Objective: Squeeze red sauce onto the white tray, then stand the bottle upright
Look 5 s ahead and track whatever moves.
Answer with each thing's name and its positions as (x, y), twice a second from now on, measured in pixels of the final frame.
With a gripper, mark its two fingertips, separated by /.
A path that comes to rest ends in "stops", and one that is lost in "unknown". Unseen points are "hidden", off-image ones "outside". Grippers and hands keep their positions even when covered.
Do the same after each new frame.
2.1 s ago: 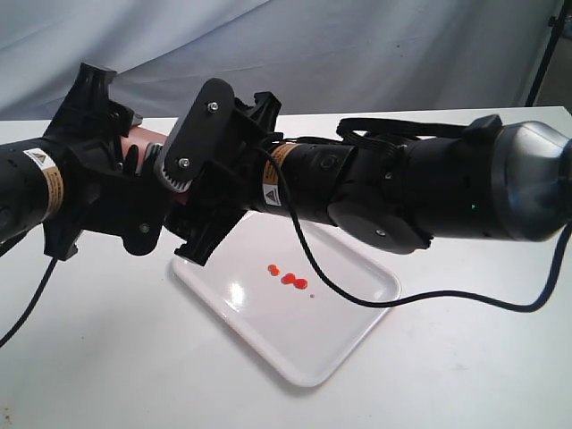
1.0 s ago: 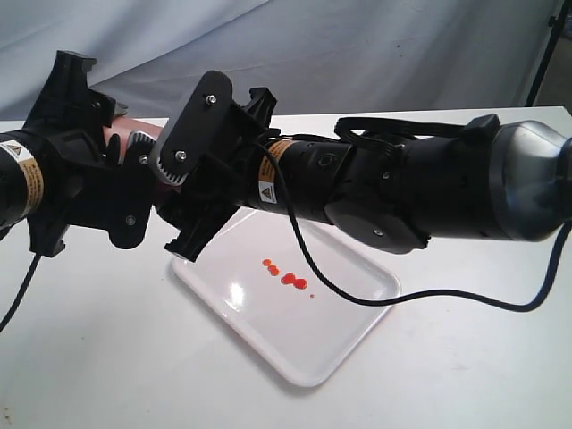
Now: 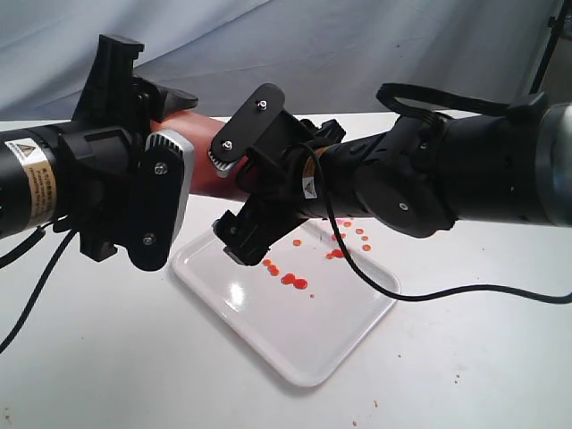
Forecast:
red sauce squeeze bottle: (225, 163) (216, 173) (207, 183) (207, 181) (197, 179) (195, 180) (196, 176) (203, 162) (219, 177) (217, 176) (207, 160)
robot's left gripper: (199, 100)/(186, 176) (183, 109)/(170, 183) (178, 116)/(164, 189) (181, 117)/(167, 190) (163, 108)/(150, 181) (160, 108)/(148, 181) (160, 108)/(148, 181) (163, 111)/(158, 183) (177, 116)/(170, 189) (170, 123)/(169, 197) (154, 119)/(175, 191)
robot's right gripper: (214, 230)/(268, 163) (209, 247)/(257, 180) (219, 242)/(254, 192) (205, 244)/(250, 180) (204, 240)/(238, 185) (204, 244)/(236, 189) (194, 262)/(239, 184) (184, 215)/(240, 129) (191, 120)/(266, 28) (217, 84)/(305, 5) (382, 32)/(411, 12)

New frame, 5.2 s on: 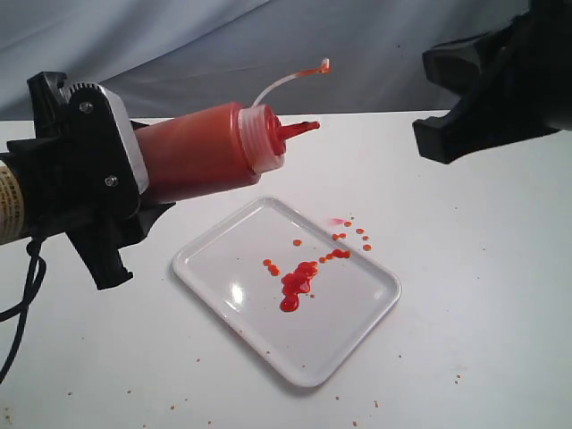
red sauce squeeze bottle: (202, 153) (134, 136) (55, 121) (15, 128) (49, 143) (111, 165) (121, 188) (130, 193) (130, 192) (130, 186) (130, 182)
robot's left gripper: (150, 132)/(173, 201) (104, 122)/(147, 185) (32, 135)/(94, 174) outside/(49, 144) (72, 164)/(122, 175) (114, 187)/(156, 198) (116, 203)/(153, 218) (128, 205)/(163, 223) (128, 207)/(163, 225) (129, 196)/(163, 211) (131, 199)/(165, 213)
robot's right gripper: (434, 63)/(434, 63) (440, 126)/(440, 126) (426, 148)/(426, 148) (420, 158)/(420, 158) (419, 154)/(419, 154) (418, 154)/(418, 154) (419, 157)/(419, 157) (419, 159)/(419, 159) (418, 160)/(418, 160) (418, 161)/(418, 161) (408, 159)/(408, 159)

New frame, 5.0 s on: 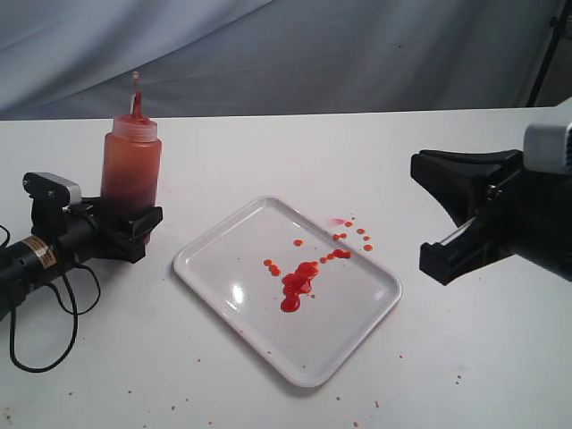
red sauce squeeze bottle: (130, 181) (131, 183) (132, 184) (135, 185) (137, 187) (139, 189) (134, 193) (125, 196) (122, 198) (120, 199) (116, 201)
robot's left gripper: (131, 199)/(165, 212) (132, 199)/(165, 213) (133, 199)/(167, 214) (134, 199)/(167, 214) (135, 199)/(168, 216) (141, 201)/(173, 222) (143, 201)/(174, 224) (139, 202)/(171, 223) (130, 194)/(176, 222) stops
robot's right gripper: (413, 160)/(413, 160) (279, 132)/(328, 125) (163, 159)/(214, 144) (105, 179)/(157, 163) (103, 184)/(152, 164) (103, 175)/(145, 149) (102, 185)/(137, 160) (82, 207)/(116, 168) (78, 208)/(111, 169) stops

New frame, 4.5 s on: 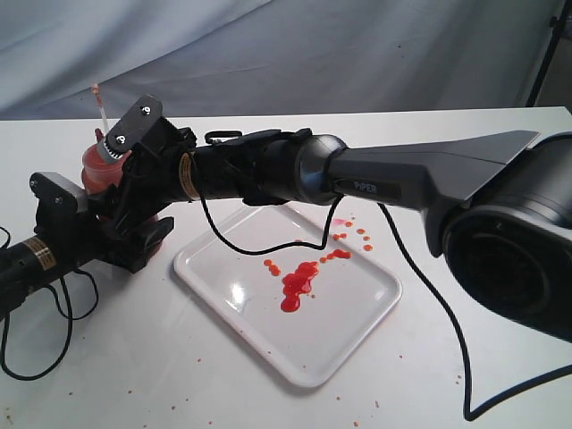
red sauce squeeze bottle: (120, 199) (116, 201) (97, 209) (106, 205) (115, 200) (123, 197) stops
robot's left gripper: (128, 193)/(176, 222) (128, 193)/(177, 226) (86, 198)/(134, 232) (92, 195)/(139, 228) (85, 195)/(134, 221) (12, 177)/(69, 190) (12, 177)/(69, 190) (12, 177)/(69, 189) (12, 177)/(69, 189) outside/(63, 169) outside/(47, 158)
robot's right gripper: (78, 208)/(112, 169) (77, 206)/(112, 168) (62, 210)/(99, 173) (80, 195)/(118, 158) (87, 191)/(125, 156) (82, 192)/(121, 158) (69, 186)/(118, 147) (75, 169)/(125, 131) (96, 169)/(149, 129) (221, 138)/(221, 138) (370, 98)/(370, 98)

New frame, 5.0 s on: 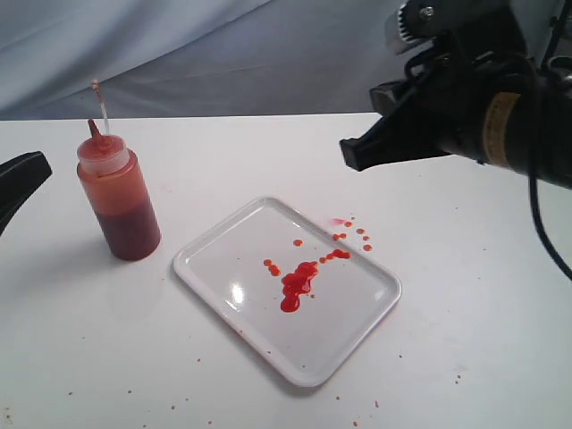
robot's left gripper: outside/(47, 158) outside/(29, 172) outside/(40, 209) outside/(1, 157) outside outside outside outside outside outside outside
robot's right gripper: (370, 98)/(370, 98) (403, 82)/(403, 82) stops

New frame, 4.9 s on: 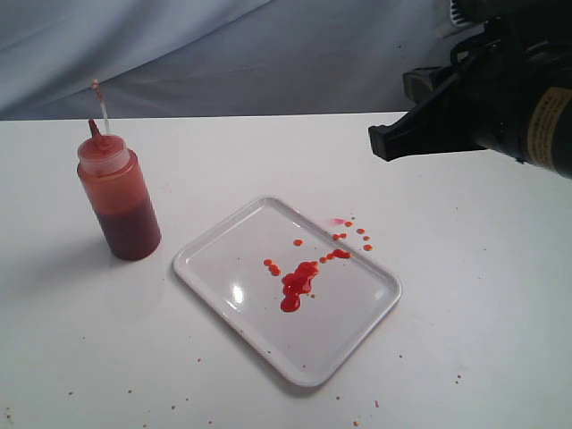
robot's right gripper: (403, 83)/(403, 83) (403, 83)/(403, 83) (430, 42)/(430, 42) outside outside outside outside (351, 30)/(351, 30) outside outside outside

